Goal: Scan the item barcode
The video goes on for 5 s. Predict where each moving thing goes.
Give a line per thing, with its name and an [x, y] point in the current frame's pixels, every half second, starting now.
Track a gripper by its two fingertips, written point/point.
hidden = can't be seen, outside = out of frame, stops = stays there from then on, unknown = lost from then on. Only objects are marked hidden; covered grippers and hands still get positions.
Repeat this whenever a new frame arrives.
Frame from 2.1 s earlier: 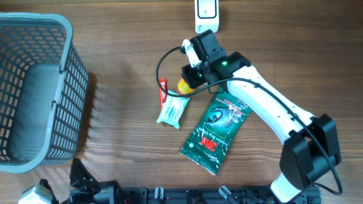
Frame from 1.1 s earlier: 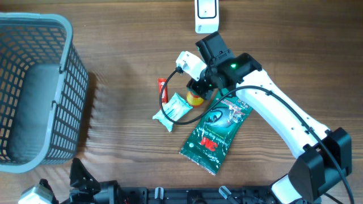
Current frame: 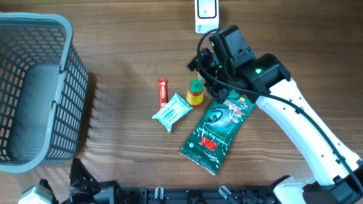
red sauce bottle with yellow label and green cap: [195, 94] [195, 94] [195, 94] [195, 95] [196, 99] [204, 104] [201, 101] stops
robot's right gripper: [190, 68]/[208, 91] [209, 69]/[214, 99] [189, 76]/[196, 103] [189, 83]/[197, 97] [192, 96]/[203, 104] [204, 97]/[220, 96] [187, 102]/[208, 93] [185, 78]/[216, 78] [208, 83]/[241, 89] [242, 80]/[269, 106] [225, 75]/[228, 105]

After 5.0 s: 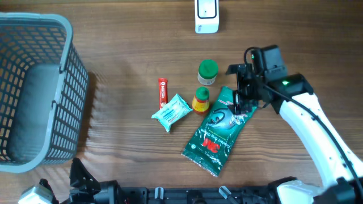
red sauce bottle with yellow label and green cap: [201, 101] [201, 101] [202, 100] [205, 100] [209, 99] [204, 95] [199, 91] [196, 88] stops
robot's right gripper: [225, 75]/[228, 105] [199, 84]/[205, 111] [194, 93]/[197, 104] [201, 105]/[209, 112] [211, 110]/[221, 109] [214, 111]/[225, 106] [206, 102]/[218, 98] [199, 104]/[217, 99] [181, 83]/[209, 82] [178, 81]/[201, 78] [175, 79]/[198, 78]

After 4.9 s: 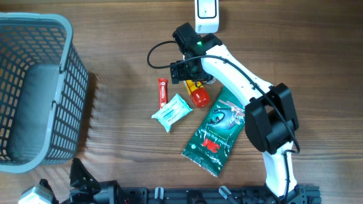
red sauce bottle with yellow label and green cap: [195, 87] [195, 87] [193, 87] [193, 88] [190, 89] [197, 93] [190, 99] [170, 101] [171, 100] [175, 112] [180, 123]
robot's right gripper: [175, 80]/[198, 78] [179, 83]/[205, 83] [186, 92]/[204, 90] [190, 100]/[204, 97] [183, 104]/[198, 102] [191, 107]/[207, 105] [181, 120]/[192, 113] [174, 127]/[176, 119] [173, 110]/[181, 101] [180, 127]/[184, 116] [185, 144]/[189, 135]

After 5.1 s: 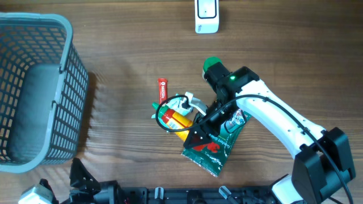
red sauce bottle with yellow label and green cap: [181, 126] [176, 120] [174, 100] [205, 52] [227, 6] [226, 1] hidden hidden hidden [362, 79] hidden
robot's right gripper: [186, 145]/[189, 137] [181, 139]/[184, 130] [176, 120]/[181, 110] [202, 71]/[213, 62] [228, 17]/[243, 6] [225, 13]/[235, 1] [223, 14]/[231, 2] [264, 12]/[277, 1] outside [353, 80]/outside [321, 19]/[333, 45]

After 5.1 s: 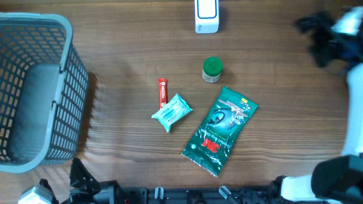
small jar with green lid: [212, 69] [213, 72] [214, 76] [214, 80] [211, 86] [209, 87] [208, 87] [207, 87] [208, 86] stops
robot's right gripper: [282, 25]/[297, 46] [197, 60]/[222, 56] [199, 68]/[221, 61] [206, 77]/[222, 77] [200, 82]/[226, 86] [196, 75]/[219, 89] [200, 82]/[221, 97] [193, 81]/[215, 93] [198, 86]/[216, 96] [199, 85]/[221, 97] [201, 78]/[221, 90]

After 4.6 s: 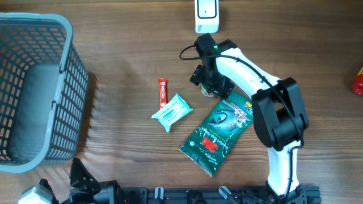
small jar with green lid: [209, 84] [210, 84] [209, 85] [208, 86] [220, 86] [222, 106] [213, 117] [213, 117] [211, 117] [212, 81] [212, 46]
robot's right gripper: [199, 84]/[221, 96] [202, 79]/[220, 90] [199, 81]/[220, 94] [201, 84]/[215, 94] [209, 80]/[225, 88] [211, 105]/[229, 111] [199, 119]/[218, 121] [199, 119]/[217, 121] [198, 118]/[216, 121] [194, 93]/[211, 95] [204, 38]/[221, 42]

